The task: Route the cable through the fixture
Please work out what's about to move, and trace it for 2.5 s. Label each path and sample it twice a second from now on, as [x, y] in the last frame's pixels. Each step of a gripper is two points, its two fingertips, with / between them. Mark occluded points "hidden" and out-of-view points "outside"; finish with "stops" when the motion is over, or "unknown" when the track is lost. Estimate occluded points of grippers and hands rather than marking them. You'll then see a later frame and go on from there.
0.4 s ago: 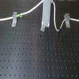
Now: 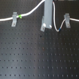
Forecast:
white cable: [41, 15] [41, 17] [40, 18] [40, 19] [39, 19] [39, 20]
robot gripper: [51, 2]/[51, 1] [50, 6]/[50, 4] [44, 7]/[45, 5] [44, 10]/[44, 8] [41, 12]/[42, 10] [39, 13]/[40, 11]

